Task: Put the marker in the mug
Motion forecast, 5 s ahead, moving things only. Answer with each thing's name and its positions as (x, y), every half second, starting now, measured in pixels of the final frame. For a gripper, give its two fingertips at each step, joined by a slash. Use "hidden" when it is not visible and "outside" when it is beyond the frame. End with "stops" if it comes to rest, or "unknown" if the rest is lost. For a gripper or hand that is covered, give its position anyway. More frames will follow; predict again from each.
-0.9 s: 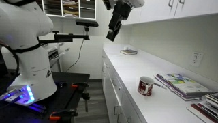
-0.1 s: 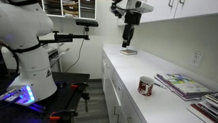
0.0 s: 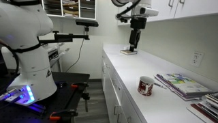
white marker with black cap: (160, 86) (160, 86) (160, 86) (160, 86) (160, 86) (160, 86) (160, 86) (162, 83) (166, 76) (163, 71) (159, 68)
gripper: (132, 51)/(134, 48) (147, 62)/(150, 57) (151, 73)/(153, 68) (153, 79)/(155, 74) (153, 84)/(155, 79) (154, 84)/(155, 82) (154, 84)/(155, 83) (157, 83)/(157, 82) (165, 77)/(164, 75) (163, 73)/(161, 71) (156, 72)/(154, 70)

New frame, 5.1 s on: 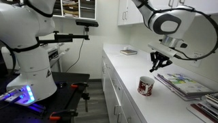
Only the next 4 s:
white marker with black cap: (158, 67) (157, 63) (156, 60) (154, 56) (149, 54) (151, 57) (155, 64) (155, 73) (153, 79)
gripper: (156, 70)/(154, 68) (157, 64)/(154, 63) (156, 63)/(154, 62) (156, 60)/(154, 58) (147, 57)/(145, 56) (149, 61)/(148, 60) (154, 68)/(152, 67) (154, 75)/(152, 74) (156, 79)/(151, 76)

